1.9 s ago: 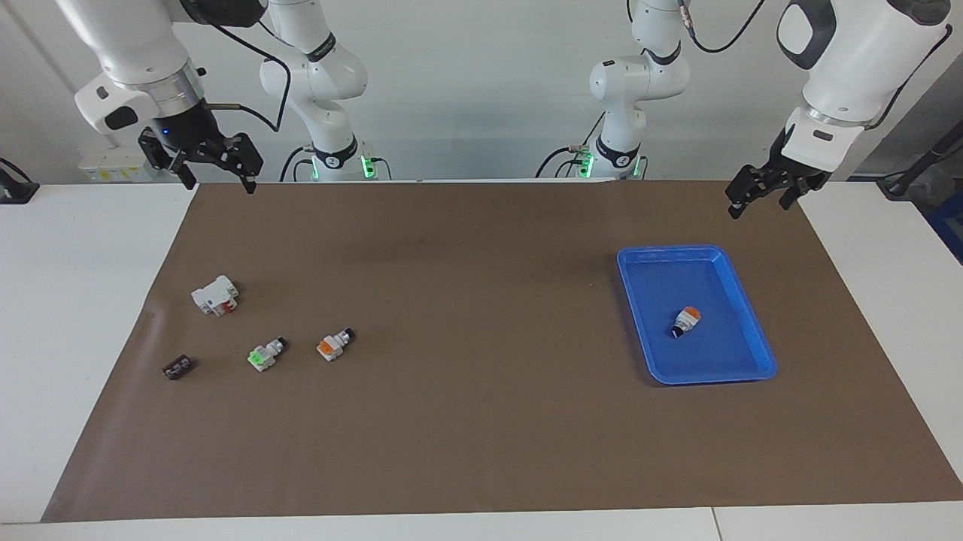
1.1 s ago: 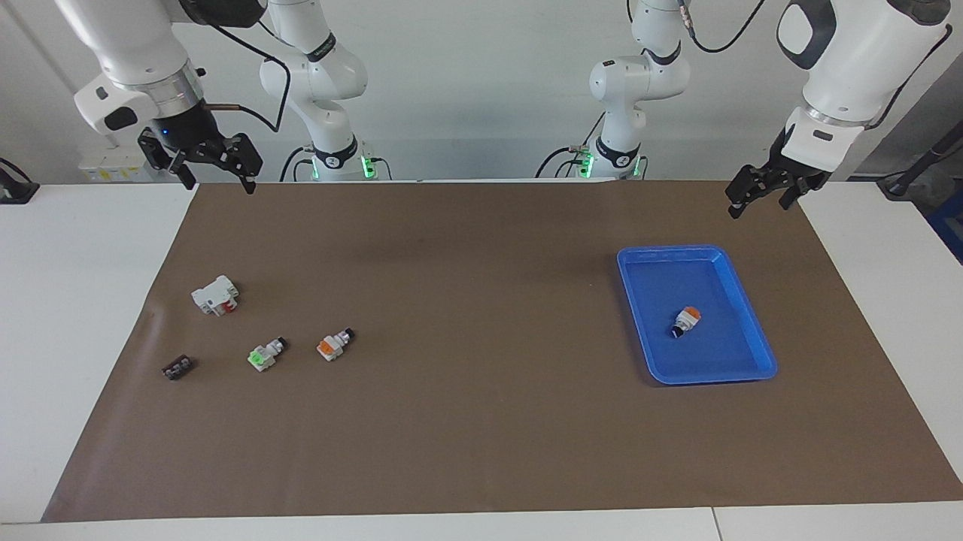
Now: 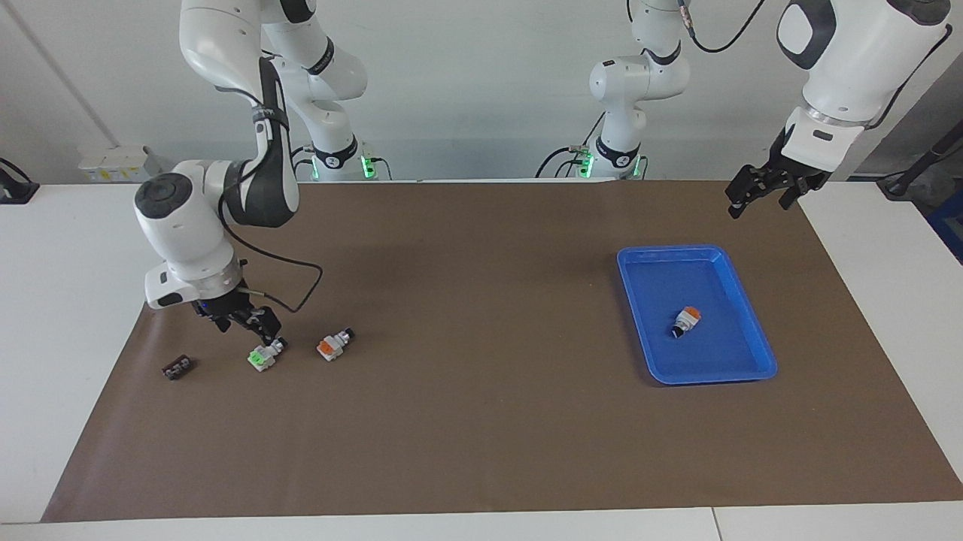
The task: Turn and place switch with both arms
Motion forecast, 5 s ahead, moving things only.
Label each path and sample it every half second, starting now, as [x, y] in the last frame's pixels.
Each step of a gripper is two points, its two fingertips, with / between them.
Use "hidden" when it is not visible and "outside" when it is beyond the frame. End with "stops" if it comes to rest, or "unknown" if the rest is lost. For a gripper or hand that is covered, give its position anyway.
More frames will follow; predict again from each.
white switch with green end: [266, 355] [266, 355] [265, 355] [268, 344] [295, 317] [395, 270] [485, 240] [547, 216] [567, 206] stops
robot's left gripper: [736, 213]/[784, 204] [736, 213]/[784, 204] [736, 213]/[784, 204] [736, 213]/[784, 204] [736, 213]/[784, 204] [736, 213]/[784, 204] [731, 213]/[779, 205] [696, 211]/[747, 207] [646, 203]/[678, 203] [621, 198]/[630, 187] [601, 199]/[604, 188]
robot's right gripper: [227, 328]/[268, 341] [245, 345]/[280, 361] [247, 352]/[279, 369] [252, 358]/[266, 366] [286, 318]/[298, 329] [397, 268]/[403, 283] [496, 227]/[500, 243] [551, 213]/[554, 229] [564, 203]/[569, 217] stops

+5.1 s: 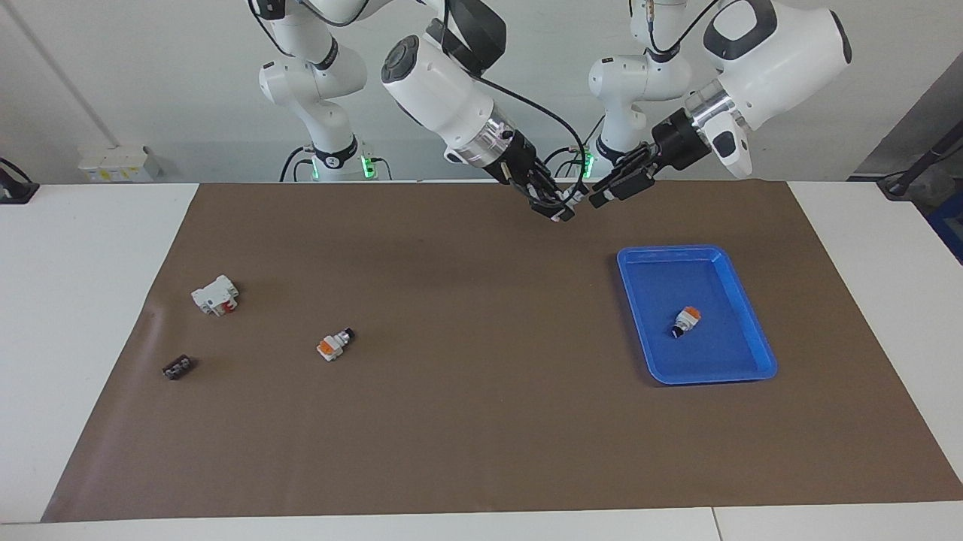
white switch with green end: [567, 206] [567, 206] [565, 207] [563, 206] [563, 206] [561, 205] [559, 202] [558, 198] [558, 197] [575, 203] [642, 220]
robot's left gripper: [595, 202]/[598, 191] [585, 197]/[587, 189] [583, 194]/[584, 192] [580, 194]/[582, 192] [578, 192]/[581, 192] [576, 189]/[580, 192] [572, 186]/[576, 191] [571, 180]/[575, 186] [572, 180]/[576, 185] [576, 179]/[580, 184] [654, 206]/[658, 209]
robot's right gripper: [565, 203]/[570, 217] [565, 203]/[570, 217] [563, 204]/[568, 218] [561, 203]/[566, 217] [560, 203]/[565, 217] [559, 202]/[564, 216] [556, 201]/[562, 215] [556, 196]/[561, 210] [556, 196]/[562, 210] [550, 183]/[562, 213] [507, 189]/[534, 208]

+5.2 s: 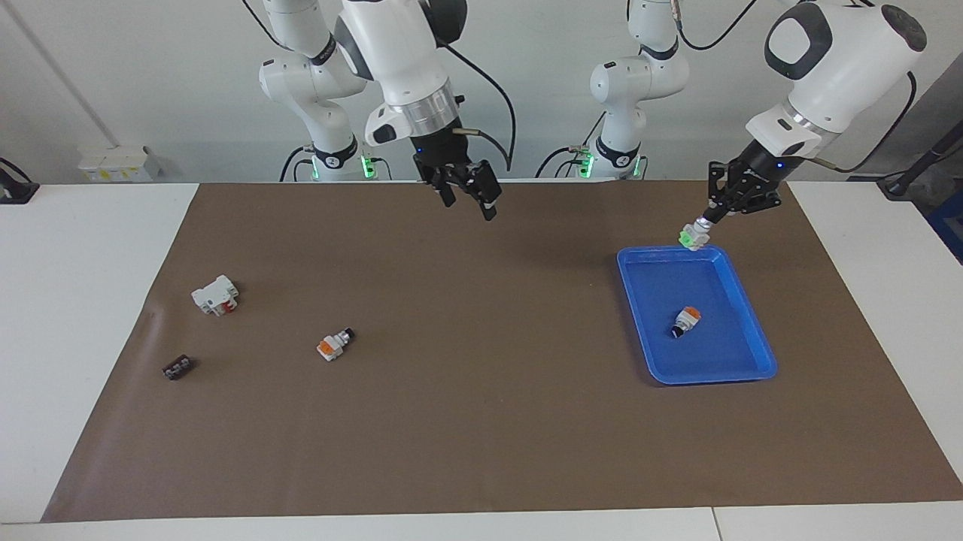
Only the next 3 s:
white switch with green end: [697, 233] [727, 262] [723, 293] [720, 321] [719, 337] stops
robot's left gripper: [709, 216]/[714, 219] [736, 250]/[741, 251] [732, 276]/[737, 277] [727, 271]/[762, 275] [688, 252]/[737, 256] [711, 193]/[764, 194] [717, 203]/[770, 201]
robot's right gripper: [453, 205]/[490, 217] [318, 252]/[368, 256] [261, 215]/[315, 218] [235, 209]/[290, 211] [199, 179]/[253, 186] [176, 183]/[231, 188] [183, 177]/[239, 182]

